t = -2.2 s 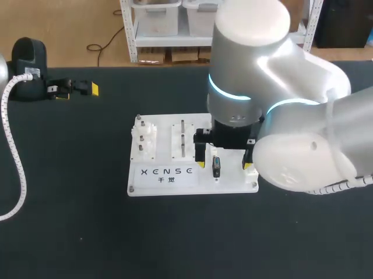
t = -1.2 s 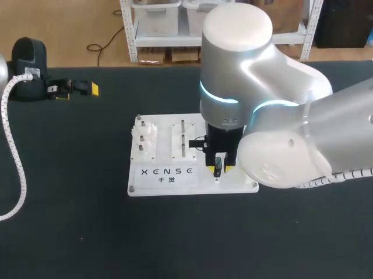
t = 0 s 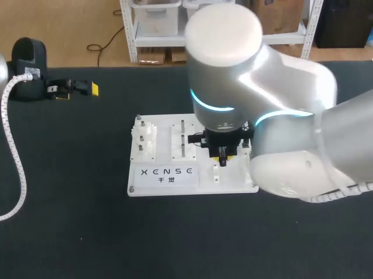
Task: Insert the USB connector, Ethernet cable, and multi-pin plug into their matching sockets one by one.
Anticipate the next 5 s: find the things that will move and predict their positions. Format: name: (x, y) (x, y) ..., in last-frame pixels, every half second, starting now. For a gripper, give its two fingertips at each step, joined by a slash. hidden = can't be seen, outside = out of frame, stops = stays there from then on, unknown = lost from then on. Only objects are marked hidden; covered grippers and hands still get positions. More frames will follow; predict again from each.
black multi-pin plug: (223, 156) (245, 145) (254, 149) stops
robot's right gripper: (220, 159)/(227, 158) (242, 148)/(249, 148) (251, 151)/(258, 151) (253, 154)/(260, 155) stops

